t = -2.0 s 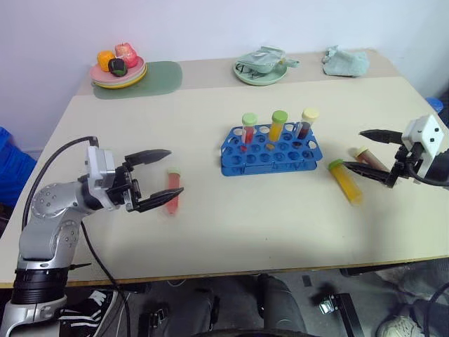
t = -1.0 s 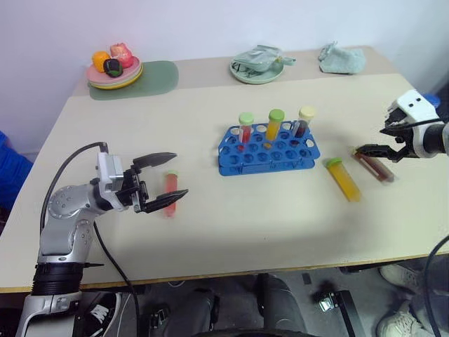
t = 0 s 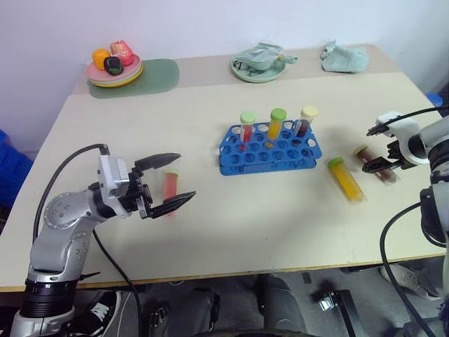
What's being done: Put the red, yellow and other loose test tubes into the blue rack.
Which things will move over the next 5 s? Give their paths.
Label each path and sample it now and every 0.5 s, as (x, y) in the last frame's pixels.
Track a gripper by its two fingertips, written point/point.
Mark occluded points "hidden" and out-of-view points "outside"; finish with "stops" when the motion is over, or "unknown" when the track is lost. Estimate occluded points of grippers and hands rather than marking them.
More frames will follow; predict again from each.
brown test tube with cream cap: (377, 165) (374, 165) (370, 166) (366, 125) (349, 104) (317, 127) (299, 132) (304, 132) (305, 133) (303, 133) (305, 140)
yellow test tube with green cap: (346, 180) (345, 180) (344, 180) (345, 180) (342, 180) (339, 180) (337, 180) hidden hidden hidden hidden
red test tube with light green cap: (170, 193) (167, 194) (165, 194) (159, 194) (150, 196) (145, 198) stops
left gripper: (181, 155)/(196, 192) (181, 154)/(196, 191) (180, 154)/(196, 190) (179, 148)/(193, 184) (177, 144)/(189, 180) (176, 146)/(187, 183) (175, 148)/(186, 185) (176, 145)/(187, 183) stops
right gripper: (383, 161)/(362, 169) (378, 161)/(364, 168) (373, 161)/(363, 167) (368, 125)/(358, 129) (354, 106)/(340, 108) (325, 126)/(310, 129) (306, 131)/(292, 136) (312, 131)/(297, 136) (313, 132)/(298, 136) (311, 133)/(296, 136) (333, 138)/(312, 152)

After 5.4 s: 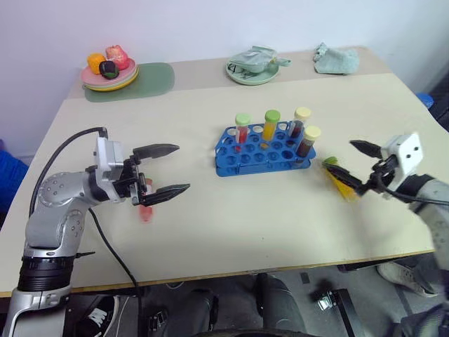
yellow test tube with green cap: (340, 180) (343, 180) (344, 180) (344, 180) (344, 180) (345, 180) (366, 139) (346, 87) (291, 112) (276, 134) (275, 137)
left gripper: (180, 147)/(190, 185) (192, 146)/(202, 184) (196, 148)/(208, 186) (196, 151)/(209, 188) (194, 152)/(208, 190) (193, 153)/(207, 191) (191, 155)/(203, 193) (183, 150)/(194, 187) (183, 146)/(194, 181) stops
right gripper: (349, 142)/(324, 164) (366, 150)/(342, 165) (359, 160)/(332, 170) (356, 169)/(331, 180) (353, 171)/(331, 182) (348, 173)/(335, 182) (367, 135)/(356, 140) (353, 89)/(332, 91) (301, 110)/(280, 113) (285, 132)/(267, 134) (284, 136)/(265, 138)

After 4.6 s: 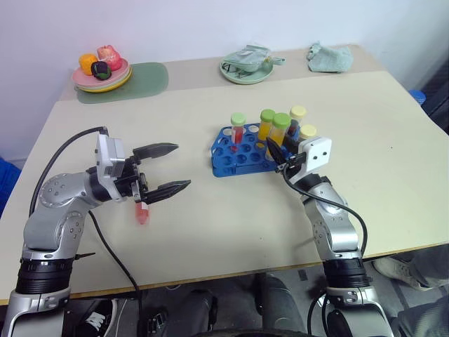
yellow test tube with green cap: (276, 137) (275, 137) (274, 138) (273, 143) (273, 148) stops
red test tube with light green cap: (142, 200) (142, 200) (142, 200) (142, 200) (142, 200) (145, 199) (146, 199) (145, 199) (145, 199) (146, 199) (148, 190)
left gripper: (179, 146)/(191, 181) (179, 146)/(191, 181) (180, 145)/(192, 182) (180, 145)/(192, 181) (181, 145)/(193, 182) (165, 144)/(184, 176) (145, 155)/(165, 170) (133, 180)/(142, 181) (135, 184)/(145, 188) (141, 187)/(155, 191) (147, 181)/(164, 184)
right gripper: (284, 136)/(267, 138) (284, 136)/(265, 138) (283, 136)/(265, 138) (284, 135)/(261, 143) (292, 133)/(265, 151) (296, 125)/(284, 160) (277, 130)/(279, 175) (272, 140)/(275, 184) (270, 146)/(272, 188) (269, 146)/(271, 189) (273, 146)/(274, 187)

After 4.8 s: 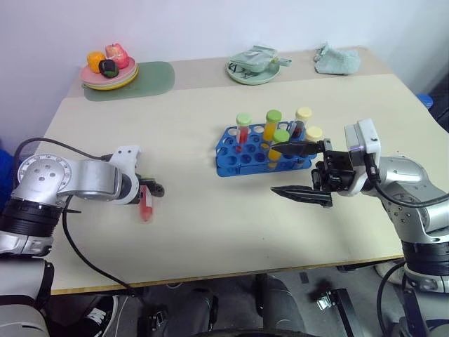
red test tube with light green cap: (146, 199) (152, 178) (158, 157) (175, 135) (209, 140) (244, 144) (258, 143) (255, 141) (252, 146) (251, 150) (250, 150)
left gripper: (144, 188)/(163, 192) (151, 170)/(167, 172) (158, 151)/(170, 151) (171, 127)/(185, 129) (208, 131)/(222, 136) (244, 135)/(258, 144) (256, 134)/(270, 143) (251, 134)/(266, 139) (243, 128)/(264, 142) (208, 138)/(227, 164) (156, 162)/(163, 197)
right gripper: (269, 146)/(271, 188) (279, 145)/(279, 186) (289, 145)/(288, 184) (304, 138)/(298, 176) (312, 138)/(302, 174) (320, 138)/(307, 172) (324, 139)/(310, 172) (327, 140)/(312, 173) (330, 140)/(315, 173) (327, 138)/(313, 171) (320, 136)/(307, 170)

